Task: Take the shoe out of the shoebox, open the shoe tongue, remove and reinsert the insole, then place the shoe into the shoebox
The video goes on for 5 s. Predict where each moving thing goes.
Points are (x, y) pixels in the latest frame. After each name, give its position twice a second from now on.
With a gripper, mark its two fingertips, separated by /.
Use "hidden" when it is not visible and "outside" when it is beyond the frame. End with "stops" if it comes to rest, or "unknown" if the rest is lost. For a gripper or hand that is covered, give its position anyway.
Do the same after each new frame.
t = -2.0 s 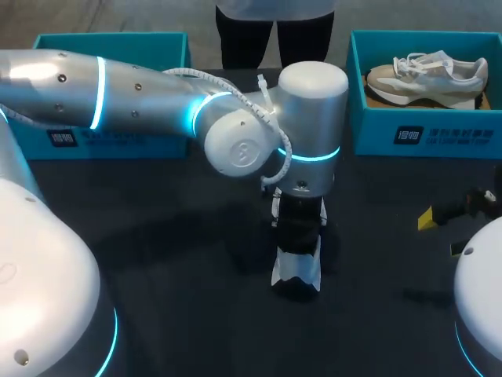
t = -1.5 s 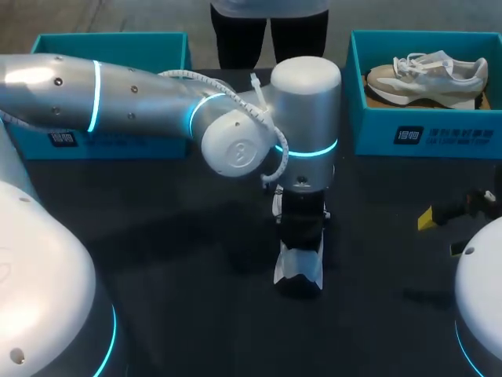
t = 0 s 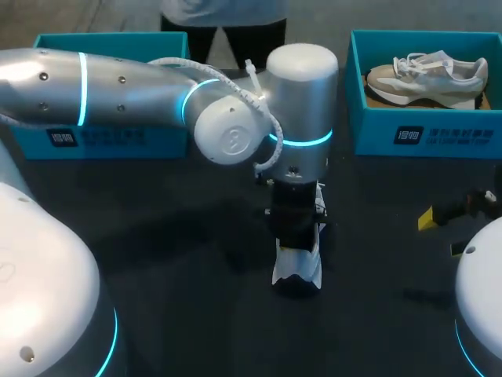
robot's left gripper: (291, 255)/(291, 255) (303, 265)/(303, 265) (313, 244)/(313, 244) (314, 221)/(305, 221) (308, 232)/(302, 232) (308, 235)/(300, 235) (308, 235)/(298, 235) (315, 229)/(291, 229) (326, 220)/(285, 222) (325, 208)/(286, 211) (329, 189)/(289, 193)

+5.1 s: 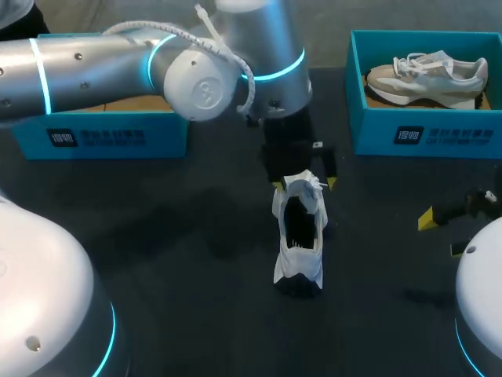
robot's left gripper: (327, 185)/(287, 189) (316, 164)/(280, 169) (305, 165)/(291, 167) (310, 176)/(298, 177) (307, 195)/(295, 196) (300, 206)/(289, 208) (302, 205)/(291, 206) (305, 214)/(294, 215) (312, 190)/(284, 193) (313, 184)/(268, 195) (311, 185)/(266, 196)

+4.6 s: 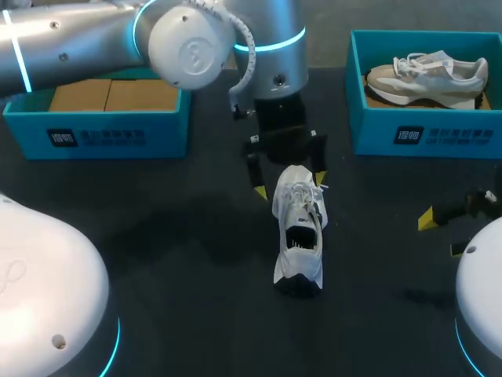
white sneaker with black logo: (300, 230) (300, 230) (300, 230) (300, 230) (300, 230) (300, 230) (300, 230) (300, 229) (301, 223) (302, 217) (297, 191)
robot's left gripper: (313, 183)/(268, 194) (309, 192)/(265, 205) (302, 209)/(268, 237) (305, 214)/(291, 252) (298, 236)/(291, 275) (303, 244)/(298, 281) (306, 255)/(303, 291) (305, 263)/(304, 289) (303, 274)/(303, 284) (302, 268)/(302, 276) (291, 238)/(291, 246)

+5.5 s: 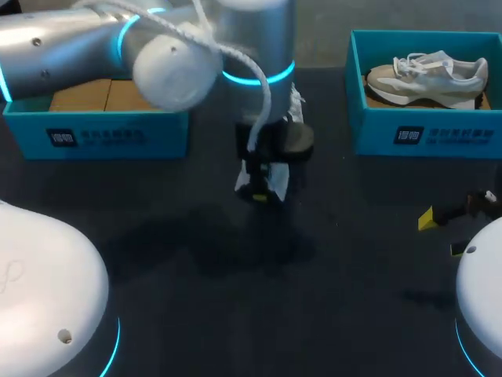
white sneaker with black logo: (271, 141) (217, 85) (125, 57) (68, 31) (45, 14) (40, 9) (42, 9) (52, 14) (66, 19) (74, 31) (76, 35)
robot's left gripper: (261, 188)/(260, 196) (205, 136)/(204, 144) (117, 98)/(117, 105) (58, 74)/(57, 81) (30, 51)/(29, 57) (22, 42)/(20, 48) (24, 39)/(22, 44) (22, 45)/(17, 50) (17, 41)/(9, 45) (12, 42)/(3, 44) (13, 44)/(4, 45)

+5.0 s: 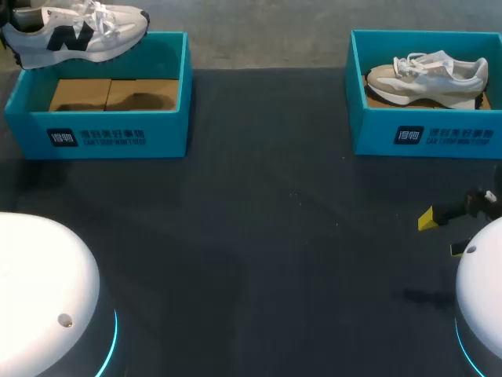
white sneaker with black logo: (76, 35) (82, 42) (96, 58) (105, 78) (114, 90) (116, 92) (111, 85) (106, 83) (107, 91) (108, 100) (110, 103)
robot's left gripper: (13, 44)/(4, 45) (22, 47)/(13, 48) (39, 60)/(30, 60) (46, 79)/(38, 79) (58, 93)/(50, 93) (61, 95)/(54, 94) (53, 83)/(46, 83) (45, 84)/(37, 83) (43, 94)/(35, 93) (49, 102)/(41, 101) (56, 109)/(49, 108)

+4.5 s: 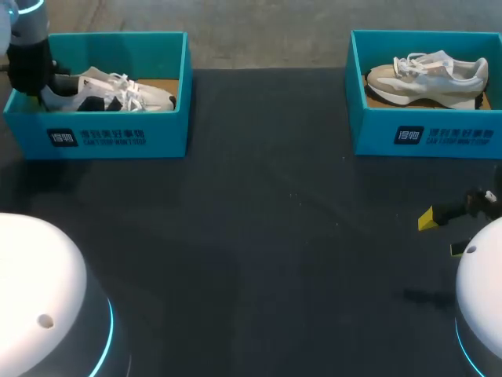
white sneaker with black logo: (108, 100) (110, 103) (111, 107) (113, 110) stops
robot's left gripper: (49, 102)/(41, 101) (56, 109)/(49, 108) (59, 114)/(51, 114) (59, 116)/(52, 116) (60, 116)/(53, 116) (72, 115)/(45, 114) (74, 102)/(38, 103) (66, 84)/(30, 87) (56, 71)/(19, 73) (47, 68)/(9, 71) (45, 69)/(7, 71)

